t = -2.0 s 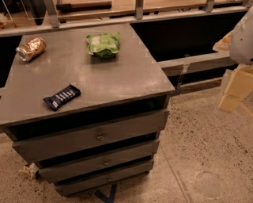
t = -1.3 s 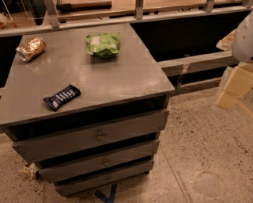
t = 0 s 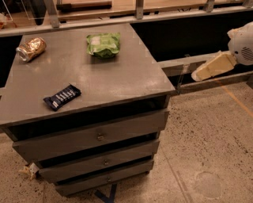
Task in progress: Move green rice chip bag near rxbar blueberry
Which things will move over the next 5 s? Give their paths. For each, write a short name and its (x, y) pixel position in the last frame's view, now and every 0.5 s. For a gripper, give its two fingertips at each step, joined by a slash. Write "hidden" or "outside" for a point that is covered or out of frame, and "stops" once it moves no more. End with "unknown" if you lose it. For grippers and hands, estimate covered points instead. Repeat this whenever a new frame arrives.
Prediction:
robot gripper with beige fingers: (193, 77)/(228, 33) (179, 67)/(212, 29) (157, 55)/(187, 23) (154, 55)/(184, 24) (144, 56)/(175, 27) (133, 57)/(162, 29) (123, 58)/(150, 29) (115, 58)/(140, 30) (109, 58)/(133, 30) (104, 58)/(127, 30) (100, 59)/(122, 31)

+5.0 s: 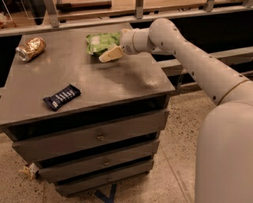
green rice chip bag: (103, 45) (103, 45) (103, 45) (103, 44) (105, 43) (108, 44) (111, 40) (107, 37) (103, 34) (97, 43) (92, 51)
robot gripper with beige fingers: (100, 59)/(122, 31) (97, 60)/(118, 34) (97, 57)/(111, 38) (98, 54)/(106, 41) (100, 50)/(104, 43) (105, 45)/(110, 39) (111, 37)/(116, 31) (110, 33)/(114, 27) (109, 30)/(113, 24) (105, 39)/(109, 32) (100, 47)/(105, 39)

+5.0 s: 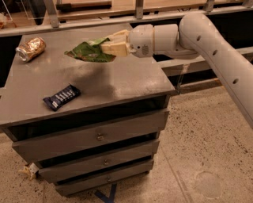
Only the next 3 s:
green rice chip bag: (92, 51) (91, 54) (91, 59) (92, 78) (92, 84) stops
robot gripper with beige fingers: (100, 47)/(105, 39) (100, 50)/(104, 42) (98, 53)/(102, 44) (101, 67)/(110, 35) (101, 71)/(111, 31) (108, 70)/(122, 35) (117, 69)/(133, 40)

